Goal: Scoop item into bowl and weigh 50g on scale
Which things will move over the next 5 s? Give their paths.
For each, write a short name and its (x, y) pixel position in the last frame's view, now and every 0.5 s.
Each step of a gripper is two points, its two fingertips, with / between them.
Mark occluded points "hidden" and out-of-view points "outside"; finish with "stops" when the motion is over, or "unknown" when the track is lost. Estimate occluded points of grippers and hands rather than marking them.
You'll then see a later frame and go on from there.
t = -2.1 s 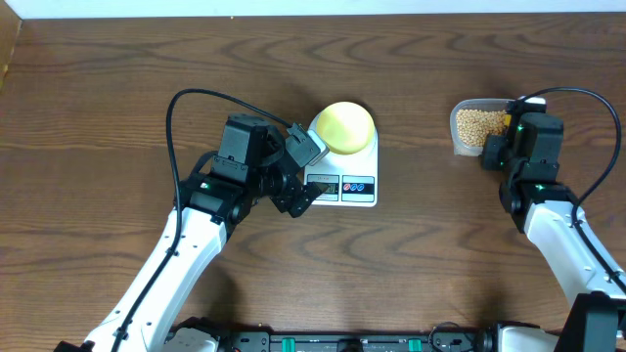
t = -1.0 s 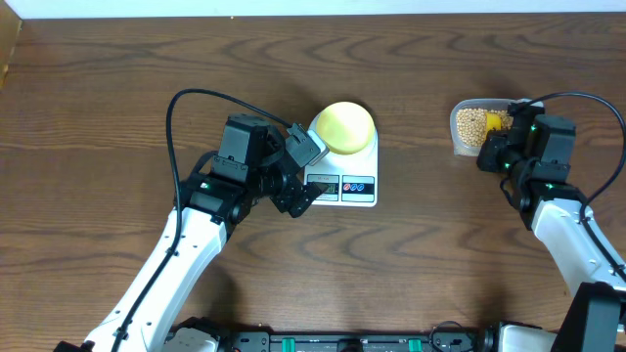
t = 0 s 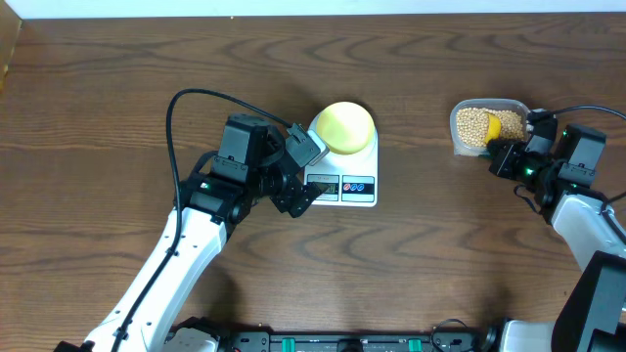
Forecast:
yellow measuring scoop: (493, 130) (490, 130) (494, 131) (500, 126) (497, 118) (495, 116) (496, 113) (501, 109) (504, 106) (495, 102) (474, 101)
robot's right gripper: (490, 144)/(490, 144) (493, 144)/(493, 144) (505, 145)/(505, 145) (514, 138)/(514, 138) (514, 130)/(514, 130) (512, 130)/(512, 130) (514, 126)/(514, 126) (525, 124)/(525, 124) (526, 122)/(526, 122) (517, 118)/(517, 118) (493, 115)/(493, 115)

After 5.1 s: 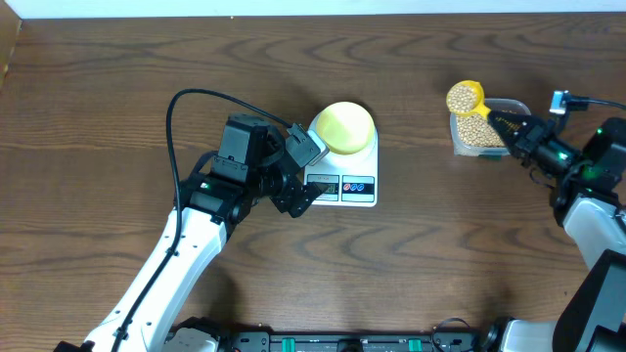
yellow measuring scoop: (469, 101) (442, 101) (410, 104) (377, 108) (367, 110) (366, 112) (364, 114) (359, 116) stops
robot's right gripper: (488, 114)/(488, 114) (461, 112)/(461, 112) (431, 113)/(431, 113) (396, 118)/(396, 118) (383, 120)/(383, 120) (383, 124)/(383, 124) (377, 126)/(377, 126) stops

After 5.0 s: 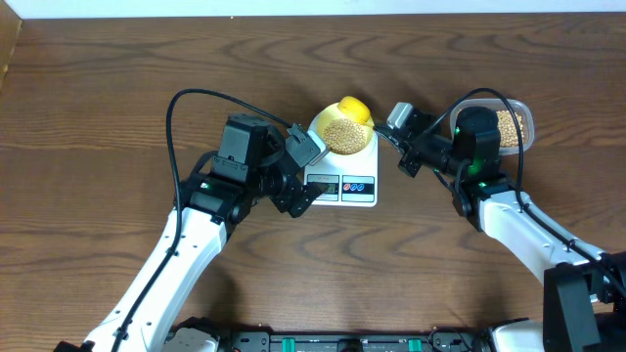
yellow measuring scoop: (357, 112) (399, 90) (441, 67) (479, 51) (483, 69) (477, 91) (488, 92) (499, 81) (528, 85) (526, 116) (523, 126)
robot's right gripper: (375, 127)/(375, 127) (375, 125)/(375, 125) (407, 80)/(407, 80) (495, 71)/(495, 71) (489, 89)/(489, 89) (481, 111)/(481, 111) (490, 121)/(490, 121) (498, 99)/(498, 99) (527, 114)/(527, 114) (526, 138)/(526, 138) (521, 147)/(521, 147)

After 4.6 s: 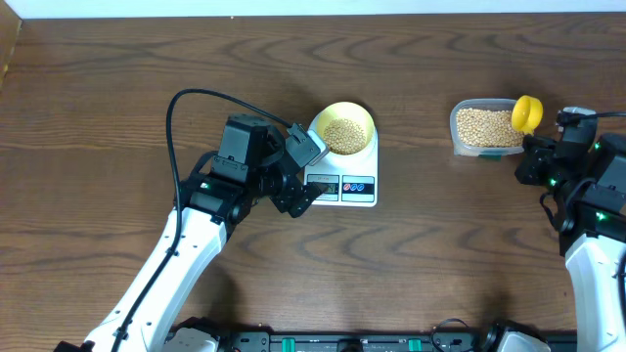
yellow measuring scoop: (527, 117) (521, 128) (519, 129) (513, 128) (501, 128) (504, 123) (519, 111) (521, 116) (509, 121) (504, 120) (496, 120)
robot's right gripper: (526, 139)/(526, 139) (522, 147)/(522, 147) (526, 147)/(526, 147) (507, 144)/(507, 144) (503, 138)/(503, 138) (511, 129)/(511, 129) (525, 131)/(525, 131) (524, 127)/(524, 127) (514, 129)/(514, 129) (504, 133)/(504, 133) (495, 136)/(495, 136)

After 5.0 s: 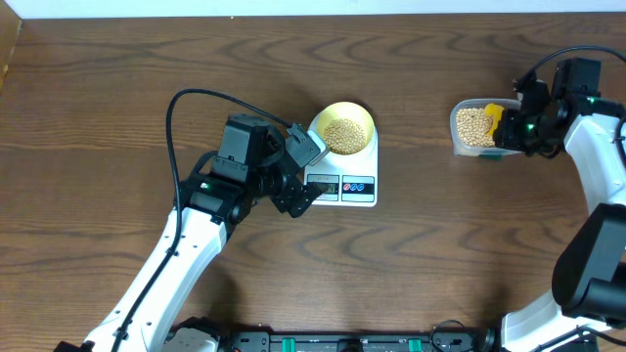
yellow measuring scoop: (496, 120) (489, 122) (486, 122) (500, 121) (502, 115) (504, 109) (491, 99) (458, 88) (422, 85) (394, 90) (377, 94)
robot's right gripper: (495, 136)/(495, 136) (483, 139)/(483, 139) (487, 139)/(487, 139) (507, 136)/(507, 136) (520, 132)/(520, 132) (516, 124)/(516, 124) (508, 116)/(508, 116) (471, 107)/(471, 107) (435, 101)/(435, 101) (414, 105)/(414, 105) (393, 108)/(393, 108)

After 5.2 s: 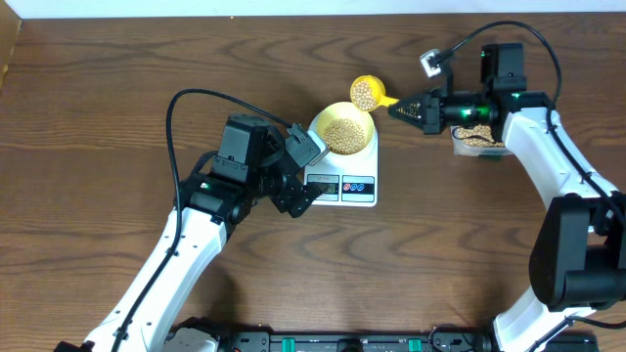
yellow measuring scoop: (372, 95) (362, 106) (364, 107) (364, 105) (364, 102) (364, 102) (362, 103) (354, 107) stops
robot's right gripper: (389, 110)/(389, 110) (379, 114)/(379, 114) (383, 113)/(383, 113) (382, 112)/(382, 112) (382, 109)/(382, 109) (382, 109)/(382, 109) (380, 110)/(380, 110) (373, 113)/(373, 113) stops

